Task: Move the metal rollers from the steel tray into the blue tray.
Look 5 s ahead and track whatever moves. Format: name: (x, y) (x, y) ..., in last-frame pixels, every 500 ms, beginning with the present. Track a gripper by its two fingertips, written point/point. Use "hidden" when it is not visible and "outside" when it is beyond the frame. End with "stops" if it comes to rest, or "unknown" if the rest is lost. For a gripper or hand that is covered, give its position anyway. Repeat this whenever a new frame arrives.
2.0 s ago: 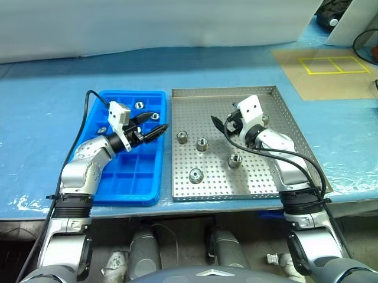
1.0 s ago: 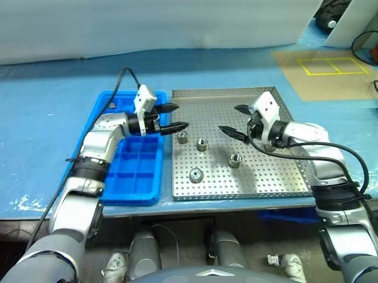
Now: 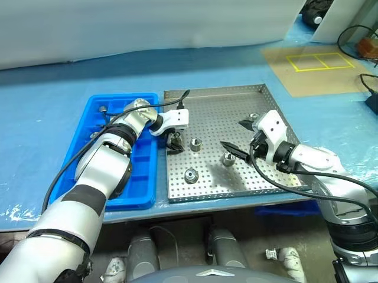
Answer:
metal roller: (176, 138) (175, 137) (175, 137) (178, 114) (126, 131) (98, 144) (104, 147) (108, 152) hidden hidden (68, 182)
metal roller: (196, 144) (195, 144) (194, 144) (196, 145) (206, 146) (217, 146) (222, 147) (220, 147) (212, 146) (198, 144) (185, 141)
metal roller: (229, 159) (228, 159) (227, 159) (229, 159) (238, 163) (244, 166) hidden (249, 169) (242, 165) (231, 159) (219, 156)
metal roller: (191, 176) (191, 176) (190, 176) (191, 176) (199, 177) (208, 177) (212, 177) (210, 177) (204, 176) (193, 175) (184, 175)
metal roller: hidden hidden hidden hidden (277, 148) (292, 155) (297, 159) (294, 157) hidden hidden (252, 137)
metal roller: (254, 119) (253, 118) (252, 117) hidden hidden (282, 129) (290, 132) (288, 131) hidden hidden (241, 114)
left gripper: (180, 133)/(184, 150) (178, 133)/(180, 143) (178, 133)/(180, 143) (182, 107)/(184, 121) (129, 124)/(132, 137) (98, 136)/(107, 148) (103, 136)/(114, 147) (108, 131)/(121, 143) (143, 122)/(154, 136) (194, 115)/(199, 131) (200, 131)/(202, 148)
right gripper: (220, 141)/(238, 122) (221, 139)/(241, 120) (221, 137)/(241, 119) (208, 133)/(223, 110) (169, 136)/(173, 107) (142, 148)/(138, 116) (140, 151)/(135, 119) (147, 147)/(145, 117) (170, 143)/(174, 115) (204, 139)/(217, 114) (216, 144)/(234, 122)

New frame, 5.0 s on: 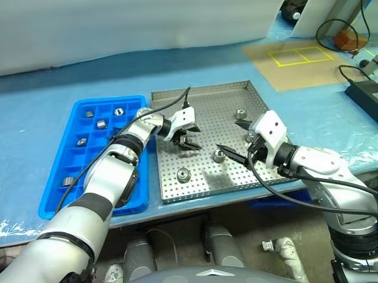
metal roller: (68, 182) (68, 184) (68, 184) (68, 184) hidden (93, 164) (98, 160) (96, 161) (92, 164) (85, 170) (79, 175)
metal roller: (185, 141) (183, 142) (184, 142) (185, 142) (168, 118) (118, 131) (120, 137) (123, 142) (119, 144) (111, 149) (105, 152)
metal roller: (219, 156) (218, 155) (218, 155) (217, 156) (218, 156) (239, 163) (243, 164) (241, 163) (239, 162) (232, 160) (226, 159)
metal roller: (184, 175) (182, 175) (182, 175) (182, 175) (183, 176) (201, 176) (203, 176) (202, 176) (200, 176) (194, 176) (190, 176)
metal roller: (241, 114) (239, 114) (239, 114) (239, 114) (240, 114) (271, 123) (274, 125) (273, 124) (269, 123) (259, 120) (250, 117)
left gripper: (200, 131)/(202, 148) (191, 132)/(193, 149) (187, 137)/(188, 150) (187, 137)/(189, 149) (170, 113)/(174, 124) (118, 126)/(125, 138) (120, 129)/(128, 140) (120, 123)/(131, 135) (125, 111)/(135, 124) (175, 126)/(179, 140) (220, 139)/(220, 156)
right gripper: (216, 144)/(234, 122) (217, 143)/(235, 121) (216, 141)/(233, 120) (214, 148)/(232, 124) (206, 145)/(220, 121) (172, 144)/(178, 117) (172, 147)/(175, 120) (175, 146)/(180, 120) (180, 146)/(188, 120) (204, 150)/(217, 126) (225, 155)/(242, 133)

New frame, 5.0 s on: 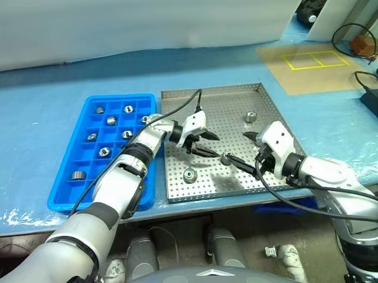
metal roller: (79, 175) (71, 183) (63, 191) (59, 195) hidden hidden (100, 161) hidden (102, 159) (101, 159) hidden
metal roller: (105, 152) (97, 158) (89, 163) (85, 166) hidden hidden (126, 143) stops
metal roller: (226, 159) (222, 156) (218, 154) (208, 149) (189, 139) (169, 130) (126, 120) (104, 156) (108, 173) (113, 175) (115, 176)
metal roller: (190, 176) (185, 176) (180, 176) (178, 176) (182, 176) (185, 176) (207, 177) (206, 177) (207, 177) (205, 176) (203, 176)
metal roller: hidden hidden (242, 132) (240, 131) hidden hidden hidden (287, 151) stops
metal roller: (250, 117) (242, 115) (233, 112) (229, 110) hidden hidden (278, 126) (278, 126) (280, 126) (279, 126) (275, 125)
left gripper: (220, 139)/(220, 156) (222, 144)/(223, 160) (224, 148)/(226, 164) (216, 146)/(219, 160) (197, 136)/(199, 148) (178, 126)/(180, 136) (136, 113)/(142, 124) (116, 149)/(122, 159) (118, 166)/(123, 176) (119, 154)/(127, 169) (142, 143)/(148, 160)
right gripper: (225, 155)/(242, 133) (229, 158)/(247, 137) (232, 161)/(252, 141) (228, 158)/(247, 138) (215, 151)/(231, 129) (201, 143)/(214, 120) (174, 147)/(178, 120) (166, 153)/(166, 126) (165, 156)/(165, 128) (167, 155)/(167, 128) (179, 157)/(180, 131)

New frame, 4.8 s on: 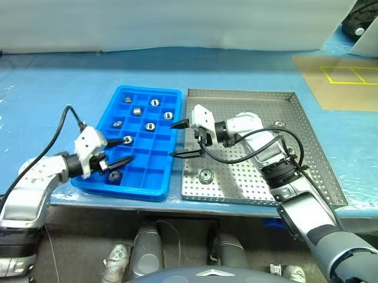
metal roller: hidden hidden hidden hidden hidden hidden (88, 166) (99, 159) (104, 156) (103, 156) hidden
metal roller: (128, 140) hidden hidden (113, 147) (113, 147) hidden hidden hidden (130, 139) stops
metal roller: (115, 176) hidden hidden (103, 183) (104, 182) (105, 183) (107, 181) (116, 175) (121, 172) (120, 173) (114, 177)
metal roller: (206, 176) (199, 175) (195, 175) (193, 174) (193, 169) (194, 160) (183, 141) (155, 142) (138, 147) (141, 155) (139, 159)
metal roller: (288, 152) hidden hidden (269, 144) (269, 144) (270, 143) hidden hidden (290, 154) (289, 154) (281, 150)
metal roller: (280, 127) (267, 122) (260, 120) (259, 120) (259, 120) (259, 120) (263, 121) (275, 126) (282, 128) stops
left gripper: (126, 140)/(133, 157) (165, 146)/(169, 164) (177, 152)/(179, 171) (172, 157)/(174, 176) (170, 156)/(173, 176) (162, 148)/(166, 167) (143, 131)/(149, 147) (114, 132)/(125, 148) (101, 134)/(114, 149) (116, 134)/(127, 150) (148, 127)/(156, 143)
right gripper: (169, 154)/(169, 127) (192, 162)/(197, 136) (200, 173)/(205, 148) (195, 181)/(199, 157) (191, 177)/(194, 158) (190, 167)/(194, 152) (180, 149)/(182, 135) (153, 149)/(155, 135) (136, 154)/(138, 139) (142, 151)/(145, 132) (176, 124)/(187, 105)

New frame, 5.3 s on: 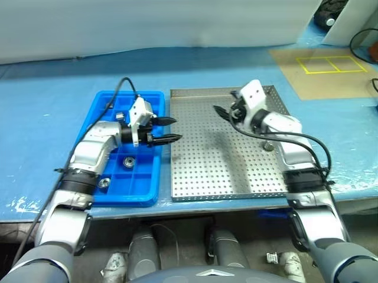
metal roller: hidden (76, 175) (76, 175) (76, 175) (75, 175) hidden hidden (97, 159) hidden hidden hidden
metal roller: hidden hidden hidden hidden hidden (108, 149) (122, 142) (123, 141) (123, 141) hidden hidden
metal roller: (104, 183) hidden hidden hidden hidden (101, 186) (113, 177) (114, 176) (110, 179) (99, 187) hidden
metal roller: (129, 162) hidden (122, 166) (122, 166) (121, 166) (126, 164) (138, 158) (139, 158) (135, 160) (123, 165) (125, 163)
metal roller: (269, 145) (258, 139) (259, 141) (258, 141) (246, 135) (198, 115) (159, 130) (159, 139) (153, 145) (140, 149) hidden
metal roller: hidden (248, 116) (249, 116) (248, 116) (248, 116) (257, 118) (273, 125) (274, 125) (275, 125) hidden (254, 118)
left gripper: (177, 120)/(182, 136) (196, 130)/(199, 147) (191, 132)/(194, 148) (189, 132)/(193, 149) (182, 131)/(186, 147) (148, 128)/(155, 143) (116, 137)/(127, 152) (120, 137)/(131, 152) (142, 130)/(151, 146) (180, 124)/(184, 140) (179, 129)/(184, 146)
right gripper: (213, 106)/(230, 92) (251, 122)/(268, 118) (249, 136)/(264, 130) (246, 139)/(261, 134) (236, 133)/(249, 127) (188, 119)/(196, 107) (152, 138)/(155, 124) (155, 139)/(159, 124) (180, 124)/(188, 110) (237, 105)/(250, 98) (243, 115)/(255, 106)

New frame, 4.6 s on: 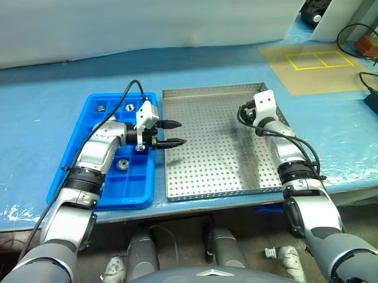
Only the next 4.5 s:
metal roller: hidden hidden hidden hidden (90, 165) (100, 158) (105, 155) (104, 155) (94, 161) hidden
metal roller: hidden hidden hidden hidden (116, 145) (127, 140) (132, 139) (131, 140) (117, 146) hidden
metal roller: hidden (103, 184) (102, 185) (102, 185) (108, 181) (117, 175) (122, 172) (121, 174) (108, 180) hidden
metal roller: (123, 165) (125, 163) (126, 163) (126, 163) (133, 160) (142, 156) (146, 155) (144, 158) (132, 163) (125, 166)
metal roller: (140, 147) hidden hidden hidden (152, 145) (159, 143) hidden hidden (152, 147) (144, 148)
metal roller: (252, 116) (255, 118) (255, 119) (232, 113) (187, 122) (163, 154) (156, 169) (159, 177) (149, 180) (142, 182)
left gripper: (182, 124)/(187, 141) (179, 131)/(183, 147) (176, 133)/(181, 149) (161, 129)/(167, 146) (132, 132)/(140, 150) (119, 152)/(128, 170) (118, 157)/(127, 175) (133, 143)/(141, 161) (170, 119)/(175, 136) (181, 121)/(185, 137)
right gripper: (239, 108)/(252, 101) (244, 116)/(256, 107) (245, 119)/(255, 109) (222, 115)/(232, 105) (180, 127)/(186, 115) (159, 164)/(158, 149) (152, 177)/(148, 161) (165, 161)/(164, 140) (210, 124)/(223, 108) (221, 134)/(237, 119)

